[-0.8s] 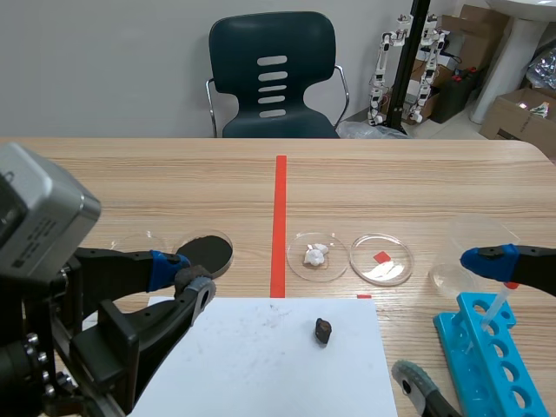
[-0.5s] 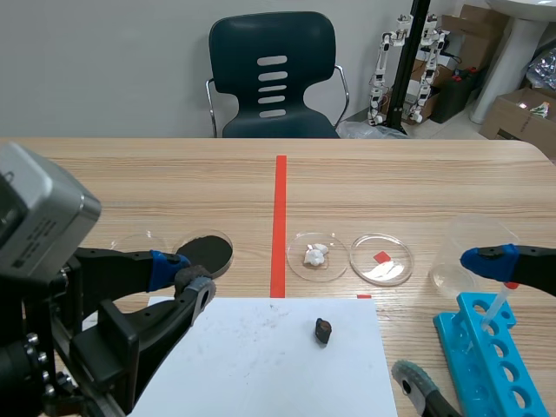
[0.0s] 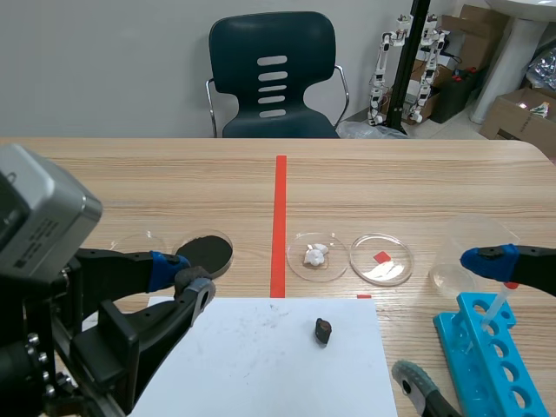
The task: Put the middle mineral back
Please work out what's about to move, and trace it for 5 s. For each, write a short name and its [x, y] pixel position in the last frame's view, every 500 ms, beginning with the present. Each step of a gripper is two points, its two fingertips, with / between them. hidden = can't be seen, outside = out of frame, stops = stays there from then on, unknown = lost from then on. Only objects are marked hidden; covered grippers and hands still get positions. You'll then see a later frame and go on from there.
dark brown mineral: [192, 280] hidden hidden hidden hidden hidden hidden [243, 335] stops
robot's left gripper: [186, 272]/[199, 283] [200, 287]/[212, 296] [218, 298]/[230, 302] [241, 304]/[253, 305] [252, 309]/[263, 310] [242, 311]/[253, 312] [239, 320]/[252, 321] [214, 315]/[284, 319] [205, 299]/[279, 304] [201, 294]/[277, 299] [204, 300]/[280, 305]

